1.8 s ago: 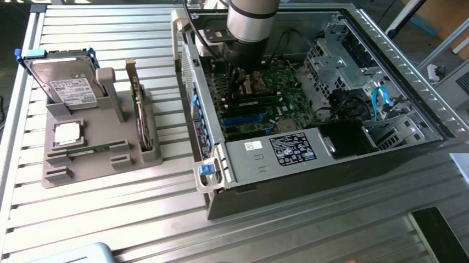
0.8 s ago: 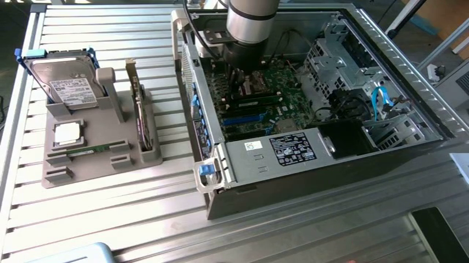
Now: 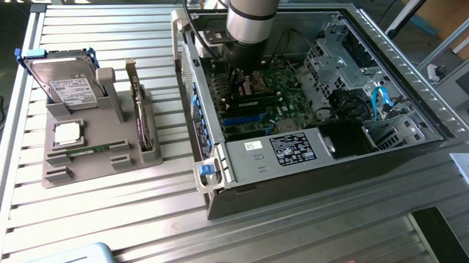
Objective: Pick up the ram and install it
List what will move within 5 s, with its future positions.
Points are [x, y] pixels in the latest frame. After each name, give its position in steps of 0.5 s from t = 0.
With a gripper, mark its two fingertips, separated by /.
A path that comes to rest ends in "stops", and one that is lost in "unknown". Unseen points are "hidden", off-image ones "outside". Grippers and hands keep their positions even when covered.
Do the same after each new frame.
black robot gripper: [232, 103]/[231, 100] [232, 101]/[232, 98] [233, 99]/[232, 96] [234, 96]/[233, 93] [234, 95]/[233, 92] [235, 93]/[234, 90] [235, 93]/[234, 90] [236, 92]/[236, 89] [240, 92]/[239, 89] [247, 91]/[246, 88] [254, 90]/[254, 87]

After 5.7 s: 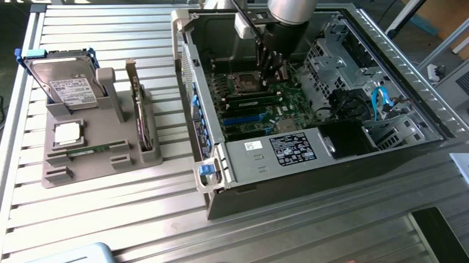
black robot gripper: [265, 88]/[264, 85] [267, 87]/[266, 84] [268, 85]/[268, 82] [269, 84]/[268, 81] [270, 82]/[269, 79] [270, 80]/[270, 77] [271, 79]/[270, 76] [272, 77]/[271, 75] [272, 76]/[271, 73] stops

